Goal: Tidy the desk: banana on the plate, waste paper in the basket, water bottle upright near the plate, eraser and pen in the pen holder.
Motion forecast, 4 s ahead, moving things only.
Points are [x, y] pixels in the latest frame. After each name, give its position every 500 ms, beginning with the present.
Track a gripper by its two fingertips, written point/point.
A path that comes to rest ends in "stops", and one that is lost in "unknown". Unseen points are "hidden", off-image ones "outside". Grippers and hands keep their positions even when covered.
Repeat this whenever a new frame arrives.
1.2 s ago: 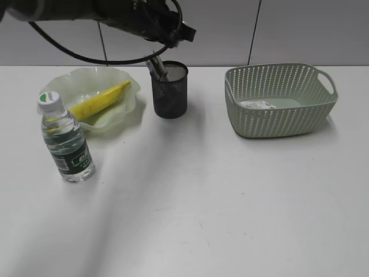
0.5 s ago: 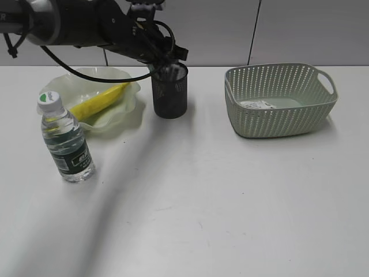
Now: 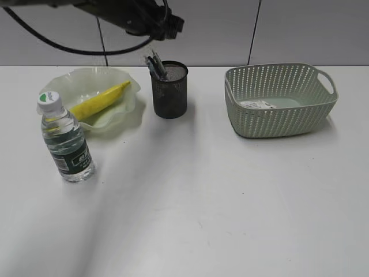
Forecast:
robot's left gripper: [160, 30]/[174, 33] outside outside stops

